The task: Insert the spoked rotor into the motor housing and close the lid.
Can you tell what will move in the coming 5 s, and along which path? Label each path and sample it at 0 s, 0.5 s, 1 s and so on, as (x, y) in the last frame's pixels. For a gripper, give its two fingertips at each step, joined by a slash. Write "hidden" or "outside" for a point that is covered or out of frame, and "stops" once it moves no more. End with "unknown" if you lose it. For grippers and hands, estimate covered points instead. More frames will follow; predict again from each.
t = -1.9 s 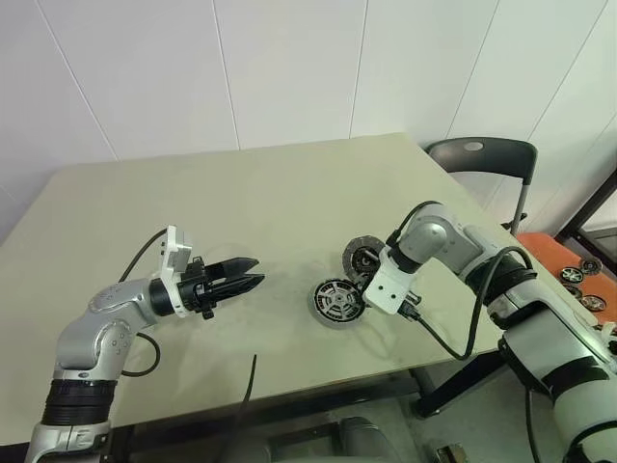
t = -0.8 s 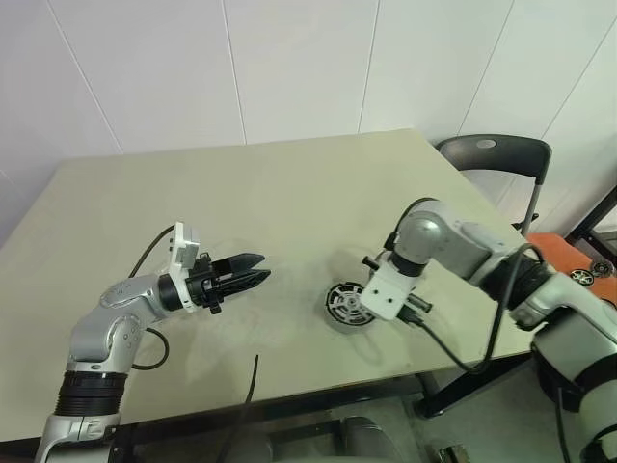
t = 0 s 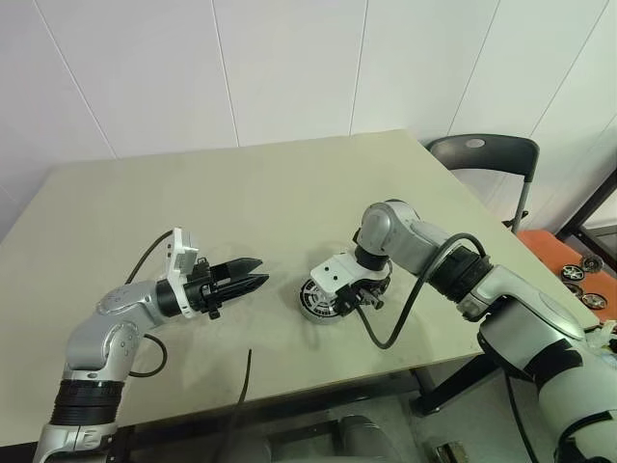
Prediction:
spoked rotor: (323, 297) (326, 296) (331, 297) (338, 298) (338, 297) (338, 296) (339, 297) (337, 296) stops
round grey motor housing: (323, 301) (326, 300) (331, 301) (337, 302) (337, 301) (337, 300) (338, 301) (336, 300) stops
round grey lid: (367, 276) (371, 280) (380, 283) (389, 287) (388, 285) (387, 284) (382, 282) (381, 282) (359, 284) (343, 298) (340, 298)
left gripper: (263, 261)/(269, 276) (262, 261)/(268, 276) (260, 256)/(265, 271) (256, 250)/(261, 264) stops
right gripper: (335, 292)/(341, 311) (344, 298)/(351, 318) (373, 246)/(373, 266) (416, 227)/(412, 244) (407, 247)/(404, 260) (398, 268)/(397, 276) (387, 277)/(387, 283) (383, 283)/(383, 290) (361, 277)/(362, 281) (326, 276)/(327, 281) (340, 284)/(341, 289)

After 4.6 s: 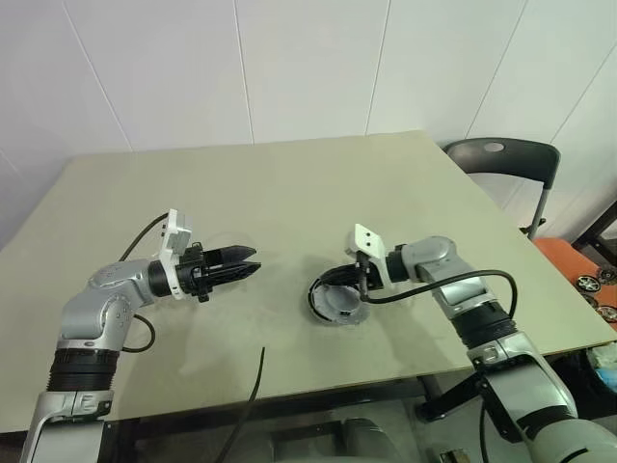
round grey lid: (340, 301) (340, 297) (340, 294) (340, 292) (335, 293) (331, 291) (338, 292) stops
left gripper: (256, 250)/(261, 264) (256, 252)/(261, 266) (256, 253)/(261, 267) (256, 254)/(260, 269) (257, 255)/(262, 269) (257, 257)/(262, 271) (263, 255)/(268, 270) (272, 256)/(276, 271) (276, 255)/(280, 269) (266, 255)/(270, 269) (254, 256)/(258, 269)
right gripper: (319, 277)/(320, 282) (345, 286)/(346, 291) (372, 295)/(372, 300) (362, 300)/(362, 305) (346, 303)/(347, 307) (343, 298)/(344, 302) (359, 269)/(360, 272) (360, 266)/(358, 275) (343, 266)/(339, 296) (332, 262)/(326, 302) (326, 272)/(320, 308)

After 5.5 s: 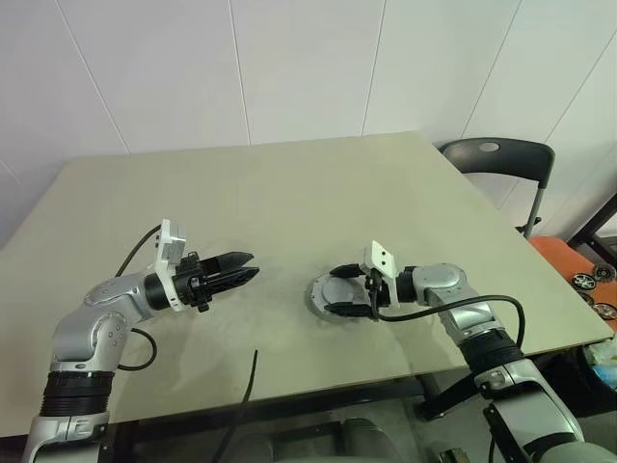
round grey lid: (337, 294) (335, 293) (333, 293) (332, 293) (331, 292) (335, 294) (334, 294) (329, 290) (327, 287) (333, 288) (335, 291)
right gripper: (329, 273)/(324, 308) (327, 272)/(321, 302) (325, 272)/(320, 302) (323, 272)/(319, 302) (322, 272)/(317, 302) (325, 276)/(323, 305) (326, 276)/(323, 305) (321, 272)/(315, 300) (320, 265)/(312, 293) (325, 269)/(320, 294) (326, 271)/(322, 300)

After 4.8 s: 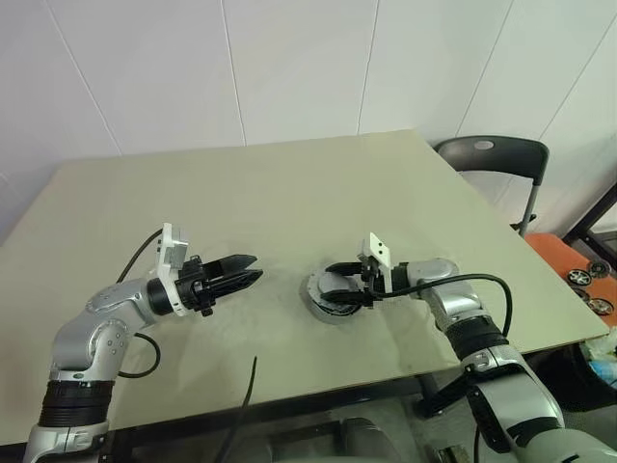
round grey motor housing: (334, 300) (339, 306) (345, 305) (348, 307) (351, 308) stops
round grey lid: (334, 289) (338, 294) (345, 293) (350, 298) (355, 303) (359, 307) (354, 301) (353, 298) (357, 301) stops
right gripper: (325, 269)/(320, 296) (327, 275)/(326, 305) (335, 275)/(335, 303) (338, 280)/(340, 309) (342, 285)/(346, 316) (345, 288)/(349, 321) (342, 281)/(343, 312) (342, 278)/(342, 307) (345, 282)/(348, 312) stops

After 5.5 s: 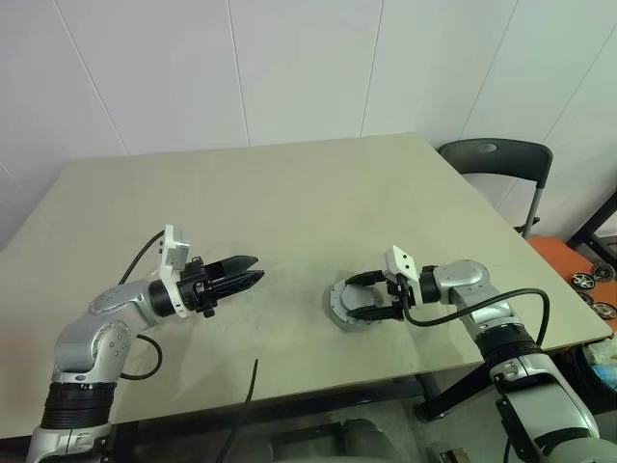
round grey motor housing: (354, 307) (353, 307) (353, 307) (352, 307) (351, 307) (351, 307) (349, 308) (346, 309) (341, 310) stops
round grey lid: (357, 301) (356, 301) (356, 301) (354, 301) (354, 301) (354, 301) (351, 303) (348, 304) (342, 304) stops
left gripper: (258, 258)/(264, 272) (258, 258)/(264, 272) (258, 259)/(264, 273) (258, 261)/(264, 274) (258, 262)/(265, 275) (265, 262)/(272, 275) (298, 255)/(306, 268) (324, 281)/(332, 292) (333, 281)/(349, 296) (330, 269)/(347, 287) (323, 254)/(342, 270)
right gripper: (344, 282)/(346, 313) (344, 282)/(345, 313) (344, 282)/(345, 313) (343, 282)/(343, 313) (343, 282)/(343, 313) (343, 283)/(343, 314) (342, 283)/(339, 314) (338, 284)/(335, 315) (334, 285)/(329, 315) stops

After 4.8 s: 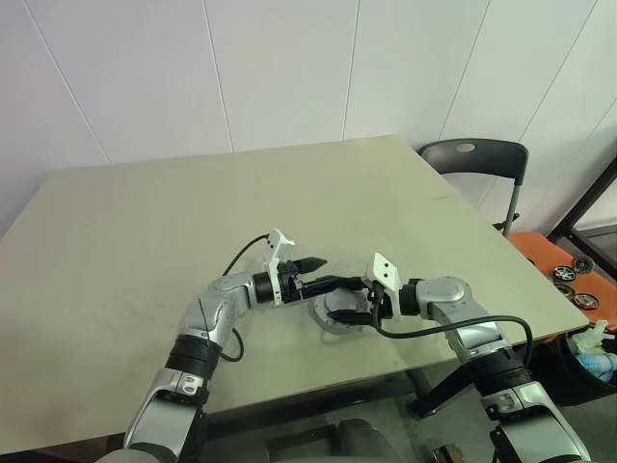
round grey motor housing: (338, 310) (337, 309) (335, 309) (335, 309) (334, 308) (334, 308) (337, 311) (340, 311) (357, 311) stops
round grey lid: (340, 304) (339, 303) (337, 303) (337, 303) (336, 302) (335, 302) (339, 305) (341, 305) (358, 304) stops
left gripper: (327, 261)/(344, 281) (328, 266)/(341, 277) (339, 291)/(343, 297) (338, 295)/(342, 300) stops
right gripper: (333, 284)/(327, 314) (331, 284)/(325, 314) (328, 284)/(323, 313) (328, 283)/(322, 313) (327, 283)/(321, 313) (327, 283)/(320, 313) (327, 278)/(318, 313) (316, 268)/(308, 304) (360, 227)/(347, 257) (367, 236)/(357, 258) (395, 260)/(395, 262)

